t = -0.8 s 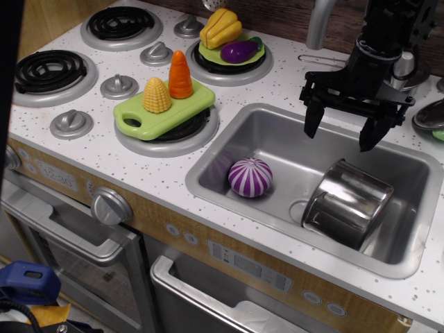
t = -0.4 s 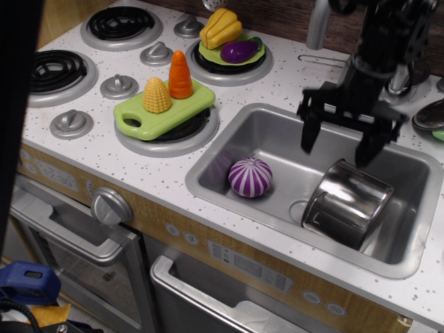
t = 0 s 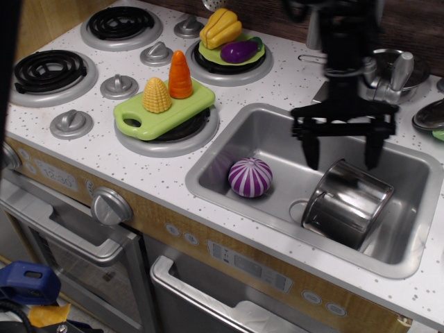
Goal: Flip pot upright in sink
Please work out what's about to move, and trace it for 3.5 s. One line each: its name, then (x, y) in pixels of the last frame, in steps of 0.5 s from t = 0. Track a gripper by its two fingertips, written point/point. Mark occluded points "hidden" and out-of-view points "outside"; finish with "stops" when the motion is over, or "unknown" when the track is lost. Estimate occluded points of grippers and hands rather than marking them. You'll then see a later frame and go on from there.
steel pot: (348, 205) (349, 206) (349, 205) (353, 208) (369, 217) (360, 215) (326, 204) (310, 198)
black gripper: (314, 169)/(370, 169) (296, 177)/(346, 168) (307, 180)/(350, 154) (330, 199)/(373, 174) (354, 202)/(387, 185) (369, 196)/(388, 189) (350, 187)/(364, 186) (341, 187)/(353, 190)

